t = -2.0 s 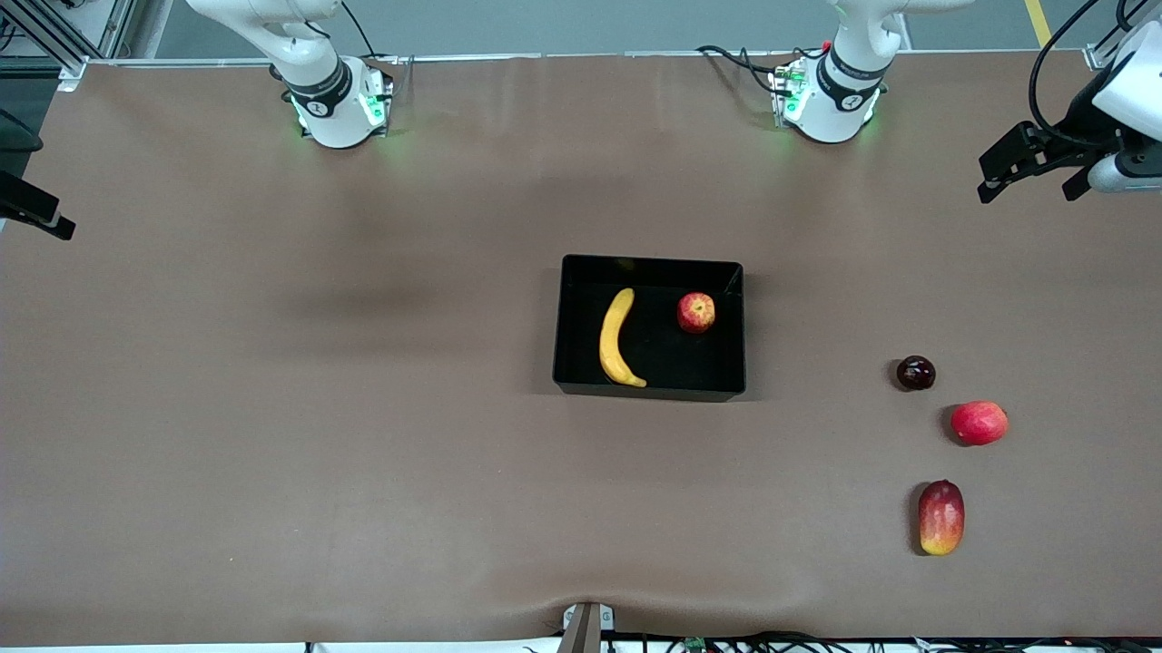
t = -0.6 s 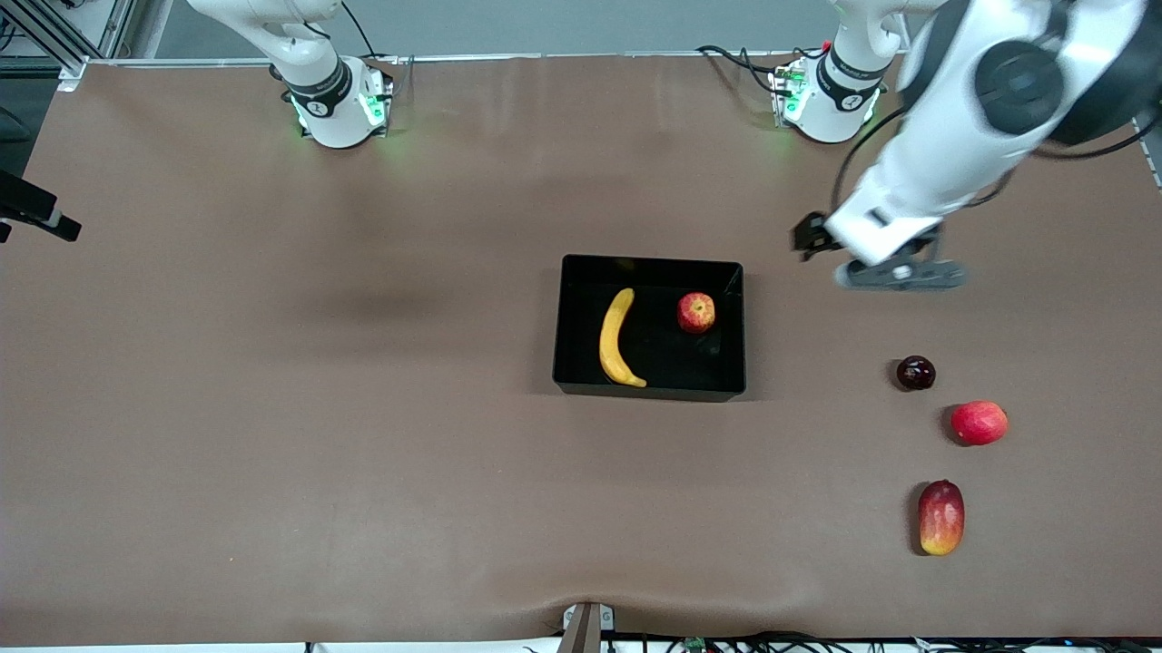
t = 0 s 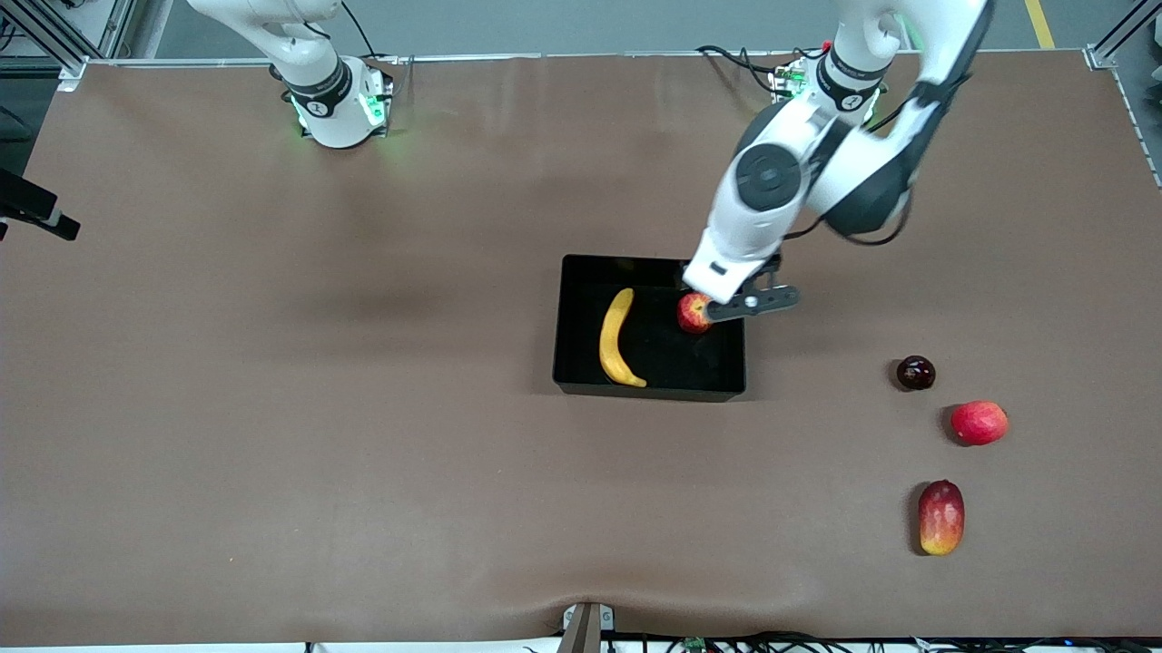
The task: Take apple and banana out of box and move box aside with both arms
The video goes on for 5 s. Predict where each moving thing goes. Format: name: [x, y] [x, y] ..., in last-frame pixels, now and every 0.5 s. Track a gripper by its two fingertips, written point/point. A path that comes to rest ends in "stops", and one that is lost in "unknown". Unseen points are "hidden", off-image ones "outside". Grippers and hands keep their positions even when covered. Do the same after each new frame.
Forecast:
red-yellow apple: [695, 312] hidden hidden hidden hidden hidden hidden [862, 401] stops
robot's left gripper: [693, 288]/[746, 278] [675, 311]/[721, 294] [668, 318]/[710, 300] [671, 326]/[700, 312] [701, 339]/[735, 322] [821, 380]/[859, 368] [844, 400]/[878, 390] [844, 405]/[879, 394] [811, 394]/[865, 383] [720, 355]/[775, 355] [651, 334]/[703, 339]
robot's right gripper: [3, 234]/[72, 233] [37, 244]/[106, 243] [39, 246]/[108, 245] [50, 257]/[117, 256] [62, 262]/[128, 261] [176, 283]/[240, 270] [354, 297]/[410, 272] [485, 299]/[537, 281] [535, 304]/[584, 289] [564, 306]/[602, 298] [578, 311]/[581, 311]

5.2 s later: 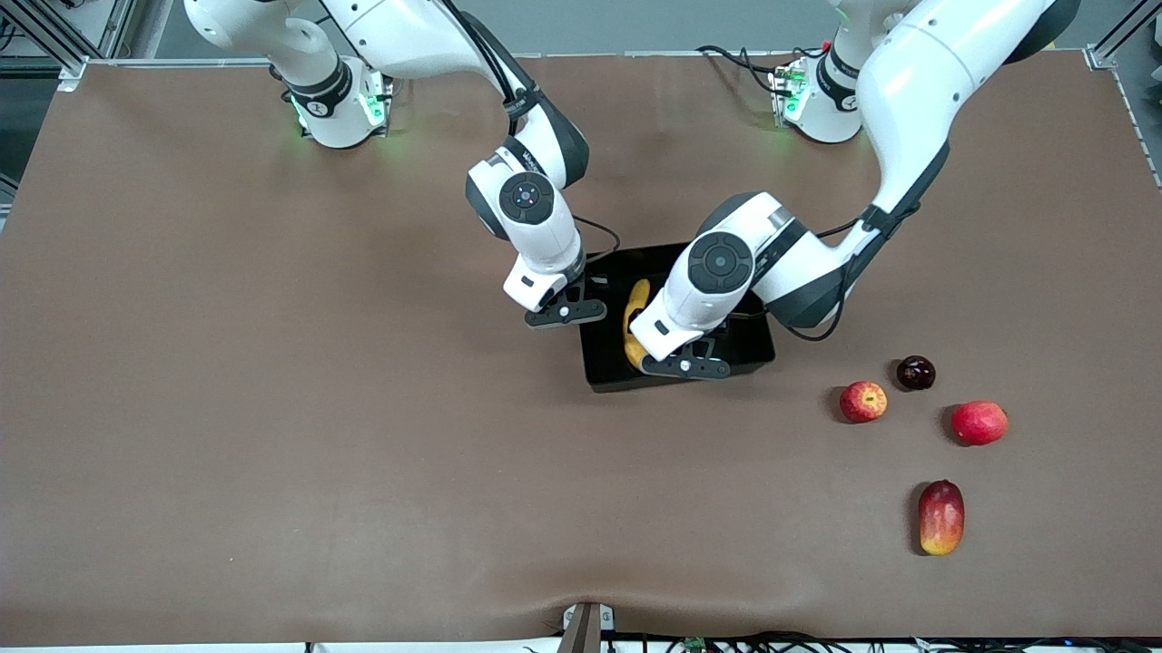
yellow banana: [641, 330] [642, 330] [645, 330] [654, 330] hidden hidden [791, 352] [859, 411] [884, 460] [890, 479] [887, 481]
black rectangular box: [672, 317] [672, 317] [672, 317] [672, 317] [672, 321] [666, 320] [633, 317] [489, 319] [321, 328] [249, 334] [251, 327]
robot's left gripper: [644, 334]/[696, 339] [615, 331]/[661, 335] [618, 328]/[658, 328] [625, 325]/[649, 324] [644, 336]/[662, 335] [691, 327]/[711, 326] [769, 353]/[790, 355] [836, 402]/[858, 404] [862, 442]/[883, 451] [879, 454]/[897, 467] [874, 453]/[891, 466]
robot's right gripper: [578, 310]/[581, 309] [578, 311]/[580, 310] [578, 311]/[580, 310] [577, 311]/[580, 310] [578, 312]/[580, 311] [576, 312]/[579, 312] [544, 301]/[547, 301] [397, 307]/[400, 306] [198, 323]/[201, 323] [147, 320]/[150, 319] [170, 309]/[172, 309]

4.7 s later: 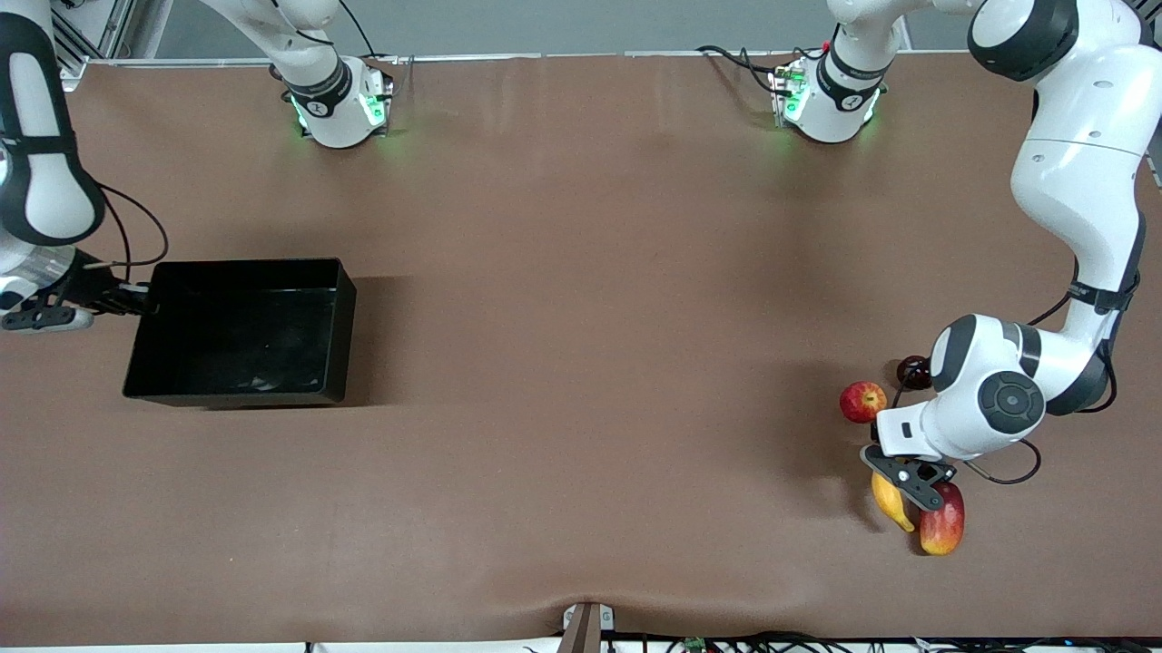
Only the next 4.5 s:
black rectangular box: [241, 332] [261, 322] stops
robot's left gripper: [882, 452]/[898, 465] [868, 454]/[894, 475] [875, 457]/[926, 486] [924, 413]/[991, 430] [972, 361]/[1051, 368] [1000, 313]/[1081, 314] [998, 263]/[1083, 260] [977, 242]/[1061, 239] [981, 207]/[1062, 205] [971, 205]/[1050, 204]
robot's right gripper: [157, 317]/[160, 317] [182, 310]/[186, 309] [158, 327]/[187, 320] [73, 376]/[129, 356] [86, 377]/[148, 359] [81, 320]/[151, 315] [10, 207]/[91, 201] [3, 229]/[88, 223] stops

